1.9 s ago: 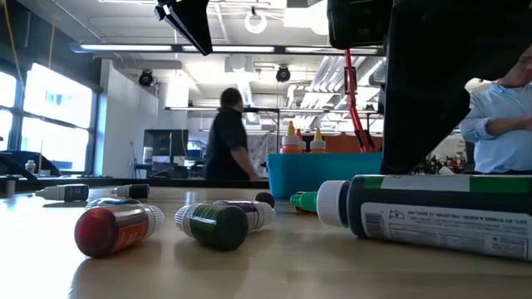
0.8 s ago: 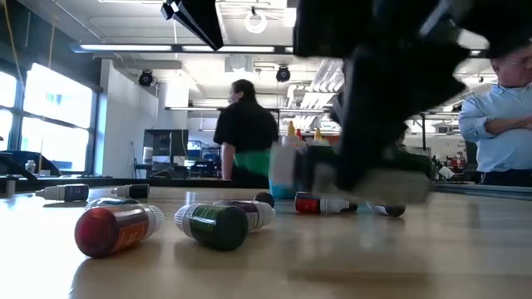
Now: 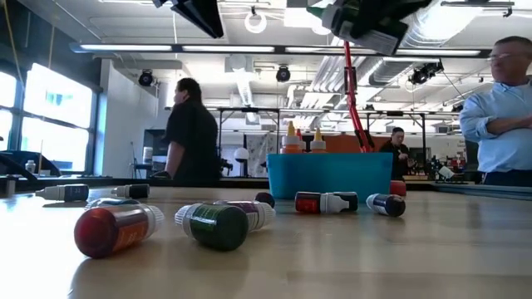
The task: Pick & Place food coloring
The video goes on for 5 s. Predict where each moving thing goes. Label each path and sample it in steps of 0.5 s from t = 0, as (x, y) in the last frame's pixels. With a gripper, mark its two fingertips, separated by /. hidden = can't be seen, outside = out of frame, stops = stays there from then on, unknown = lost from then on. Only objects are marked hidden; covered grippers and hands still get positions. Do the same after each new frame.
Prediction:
large green food coloring bottle: (363, 26) (414, 2) (392, 8) (378, 13) (373, 17) (369, 19) (368, 20) (369, 22) (372, 25) (371, 22) (368, 21)
robot's left gripper: (219, 39)/(223, 39) (194, 42)/(198, 41) outside (275, 37)/(277, 30) (285, 24)/(286, 18) (288, 22)/(287, 10) (295, 30)/(295, 11) (327, 17)/outside (349, 36)/(354, 19) (349, 30)/(354, 12) (348, 29)/(353, 12)
robot's right gripper: (353, 35)/(355, 36) outside (391, 14)/(390, 22) (369, 14)/(363, 27) (367, 7)/(360, 20) (363, 12)/(356, 26) (363, 13)/(356, 27) (362, 16)/(356, 29) (362, 21)/(356, 33) (361, 19)/(356, 32) (374, 22)/(367, 35)

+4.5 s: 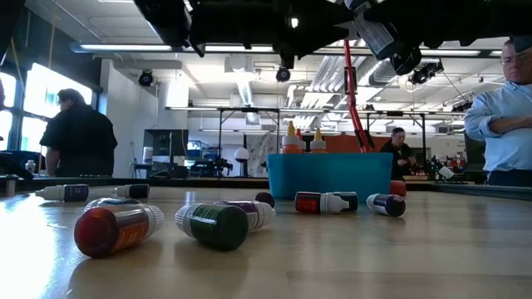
large green food coloring bottle: (371, 22) (368, 21) (366, 20) (363, 20) (357, 18) (355, 17) (346, 38) (332, 72) (325, 98) (323, 118) (320, 140)
robot's left gripper: (349, 30)/(354, 12) (348, 29)/(353, 12) (348, 14)/outside (348, 5)/outside outside outside (350, 4)/outside (330, 68)/(335, 64) (326, 81)/(333, 77) (334, 86)/(344, 85) (319, 118)/(329, 117)
robot's right gripper: (361, 19)/(356, 32) (374, 22)/(367, 35) (367, 23)/(362, 35) (354, 13)/(349, 25) (346, 12)/(341, 24) (345, 11)/(341, 24) (347, 13)/(340, 29) (354, 70)/(351, 79) (358, 63)/(356, 73) (361, 54)/(357, 67) (362, 56)/(358, 69)

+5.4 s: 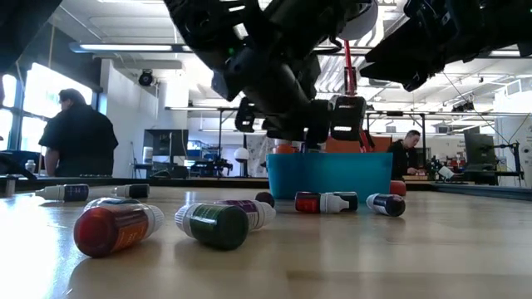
large green food coloring bottle: (313, 160) (310, 163) (309, 163) (309, 163) (307, 163) (300, 163) stops
teal plastic caddy: (329, 176) (327, 176) (326, 176) (326, 176) (325, 176) (319, 176) stops
large orange food coloring bottle: (285, 161) (280, 161) (280, 161) (279, 161) (278, 161) (271, 162) stops
robot's left gripper: (307, 136)/(318, 137) (306, 144)/(321, 145) (305, 143)/(320, 145) (308, 147)/(322, 150) (308, 138)/(323, 142) (296, 146)/(313, 151) (298, 126)/(317, 133) (290, 36)/(304, 47) (216, 21)/(226, 25) (127, 116)/(131, 122) (49, 157)/(48, 165)
robot's right gripper: (363, 59)/(359, 72) (364, 61)/(359, 73) (366, 60)/(360, 73) (365, 68)/(361, 79) (356, 106)/(356, 113) (358, 104)/(356, 112) (359, 102)/(355, 111) (373, 97)/(361, 110) (378, 121)/(356, 133) (370, 157)/(354, 163) (375, 159)/(360, 167)

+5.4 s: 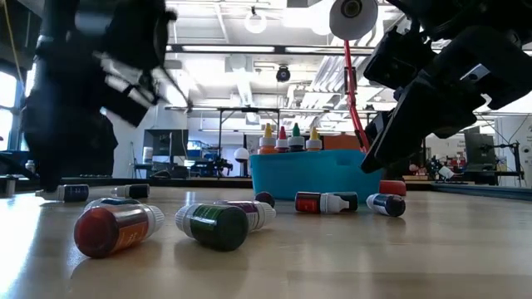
small violet-label bottle: (64, 193) (66, 193) (173, 149) (281, 104) (320, 128) hidden hidden hidden hidden hidden hidden
small navy-label bottle: (386, 204) (386, 204) (386, 204) (386, 204) (386, 204) (386, 204) (386, 204) (386, 204) (388, 205) (393, 205) (399, 205)
robot's left gripper: (49, 176)/(46, 186) (44, 205)/(43, 210) (124, 171)/(124, 171) (282, 109)/(282, 109) (310, 148)/(310, 148) (296, 142)/(301, 138) (219, 48)/(220, 47) (203, 13)/(204, 13) (190, 29)/(191, 30) stops
robot's right gripper: (374, 159)/(361, 168) (375, 159)/(361, 168) (383, 159)/(366, 169) (486, 106)/(454, 142) outside/(506, 187) (492, 160)/(467, 180) (371, 142)/(374, 157) (379, 172)/(391, 179) (363, 181)/(378, 185) (378, 190)/(386, 191) (385, 224)/(390, 220)

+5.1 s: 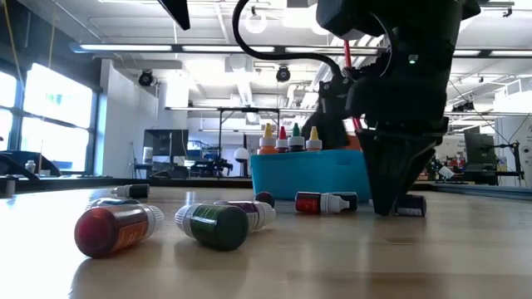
small navy-label bottle: (400, 205) (363, 142) hidden hidden hidden hidden hidden hidden hidden hidden hidden
small teal-label bottle: (337, 202) (337, 202) (337, 202) (337, 202) (337, 202) (337, 202) (337, 202) (331, 161) (331, 137) hidden hidden
small red-label bottle: (321, 203) (321, 203) (321, 203) (321, 203) (321, 203) (321, 203) (320, 203) (309, 204) (304, 205) stops
robot's left gripper: (188, 29)/(189, 30) (188, 29)/(189, 30) (184, 31)/(186, 31) (179, 20)/(181, 20) (129, 91)/(130, 90) (140, 125)/(142, 123) (145, 122)/(146, 120) (144, 122)/(146, 120) (135, 128)/(137, 125) (131, 134)/(132, 132) (117, 169)/(117, 173)
robot's right gripper: (387, 223)/(391, 219) (357, 156)/(358, 157) (317, 145)/(320, 145) (310, 139)/(313, 139) (308, 118)/(301, 122) (332, 172)/(323, 172) (342, 216)/(333, 210) (335, 204)/(332, 202) (334, 110)/(333, 108) (325, 143)/(325, 141) (312, 124)/(312, 123)

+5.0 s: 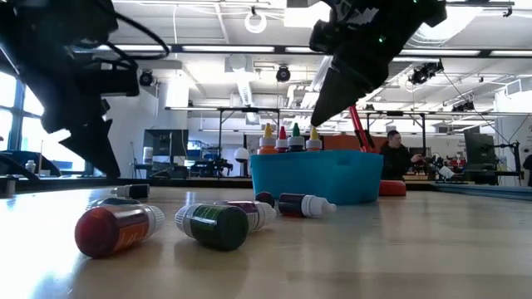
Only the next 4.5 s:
small black bottle: (132, 191) (134, 191) (137, 191) (199, 158) (300, 119) hidden hidden hidden hidden hidden
robot's left gripper: (117, 169)/(117, 173) (137, 184)/(137, 190) (143, 197)/(143, 201) (202, 165)/(204, 164) (308, 118)/(311, 116) (337, 140)/(346, 141) (294, 64)/(297, 58) (235, 4)/(237, 2) outside outside
robot's right gripper: (312, 124)/(312, 123) (311, 123)/(312, 123) (311, 122)/(312, 124) (348, 111)/(348, 116) (409, 129)/(408, 132) (429, 150)/(427, 151) (395, 139)/(395, 140) (331, 93)/(327, 106) (299, 186)/(302, 185) (299, 215)/(301, 212)

